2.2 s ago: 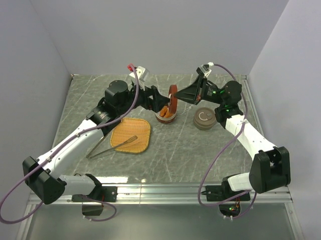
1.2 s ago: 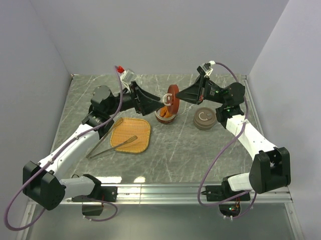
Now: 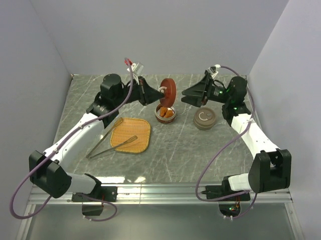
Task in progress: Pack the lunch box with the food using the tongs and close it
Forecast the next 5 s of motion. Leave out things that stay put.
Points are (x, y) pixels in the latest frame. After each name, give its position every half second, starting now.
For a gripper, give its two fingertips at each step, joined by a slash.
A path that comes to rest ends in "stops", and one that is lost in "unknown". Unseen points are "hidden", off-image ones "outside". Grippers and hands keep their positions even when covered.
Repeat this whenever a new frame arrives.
red round lid: (168, 92) (163, 93) (162, 103) (165, 106) (164, 109) (166, 111) (166, 110) (168, 120) (168, 123) (166, 125) (168, 128)
red lunch box bowl with steel rim: (166, 113) (166, 113) (166, 113) (166, 113) (166, 113) (166, 113) (166, 113) (168, 122) (169, 130) stops
orange fried food pieces: (166, 112) (166, 112) (166, 112) (166, 112) hidden hidden hidden hidden (171, 131) (171, 131) hidden
robot's left gripper: (164, 94)/(164, 94) (159, 96)/(159, 96) (161, 102)/(161, 102) (165, 104)/(165, 104) (164, 108)/(164, 108) (165, 110)/(165, 110) (166, 109)/(166, 109) (166, 118)/(167, 118) (169, 126)/(169, 126) (166, 125)/(166, 125) (169, 128)/(169, 129)
robot's right gripper: (182, 92)/(181, 99) (191, 101)/(198, 104) (196, 104)/(206, 106) (200, 105)/(210, 108) (200, 106)/(210, 109) (200, 105)/(210, 108) (200, 106)/(209, 109) (200, 106)/(209, 109) (201, 106)/(211, 110) (205, 104)/(215, 109) (209, 102)/(218, 108)

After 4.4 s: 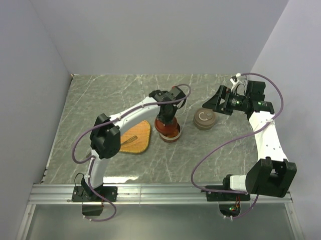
red round lid: (166, 125) (168, 127) (170, 130) (170, 130) (170, 131) (170, 134) (170, 134) (170, 134) (170, 132) (168, 133) (167, 133)
robot's left gripper: (166, 124)/(166, 124) (169, 129)/(169, 129) (170, 129)/(170, 129) (170, 129)/(170, 129) (170, 130)/(170, 130) (170, 132)/(170, 132) (170, 132)/(170, 132) (169, 132)/(169, 133) (170, 131)/(170, 131) (168, 133)/(168, 133) (167, 131)/(167, 131)
robot's right gripper: (203, 105)/(213, 109) (209, 102)/(219, 107) (209, 103)/(218, 107) (210, 103)/(218, 108) (209, 103)/(218, 108) (211, 103)/(219, 107) stops

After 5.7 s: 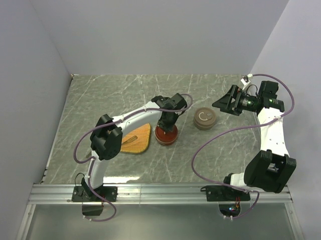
robot's left gripper: (166, 132)/(167, 132) (170, 126)/(170, 126) (165, 129)/(165, 129) (166, 130)/(166, 130) (167, 131)/(167, 131) stops

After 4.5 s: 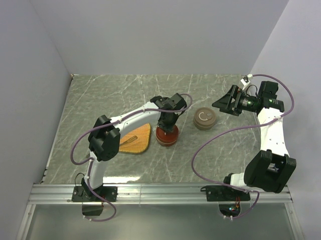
robot's left gripper: (167, 132)/(167, 132) (167, 132)/(167, 133) (167, 132)/(167, 132) (167, 133)/(167, 133) (168, 134)/(168, 134) (167, 133)/(168, 134) (167, 132)/(170, 136) (169, 124)/(172, 127) (168, 122)/(169, 123) (167, 131)/(168, 132) (168, 136)/(169, 138)

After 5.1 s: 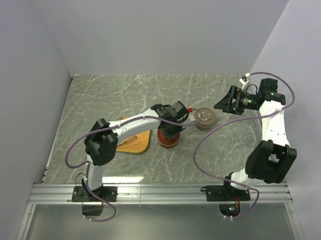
taupe round lidded container: (205, 119) (205, 119) (205, 119) (205, 119) (205, 119) (205, 119) (198, 126) (192, 133) stops
robot's left gripper: (168, 136)/(170, 139) (161, 112)/(166, 116) (163, 120)/(168, 126) (163, 131)/(168, 138) (165, 131)/(169, 138) (161, 114)/(167, 119) (158, 120)/(164, 125) (161, 123)/(166, 127) (155, 113)/(165, 120) (129, 87)/(143, 93) (113, 106)/(129, 112)
robot's right gripper: (215, 107)/(223, 110) (214, 106)/(223, 109) (214, 107)/(224, 110) (214, 108)/(224, 110) (213, 108)/(224, 110) (208, 111)/(217, 113) (201, 124)/(207, 125) (195, 131)/(200, 131) (195, 123)/(204, 122) (207, 106)/(221, 99) (208, 126)/(223, 121)

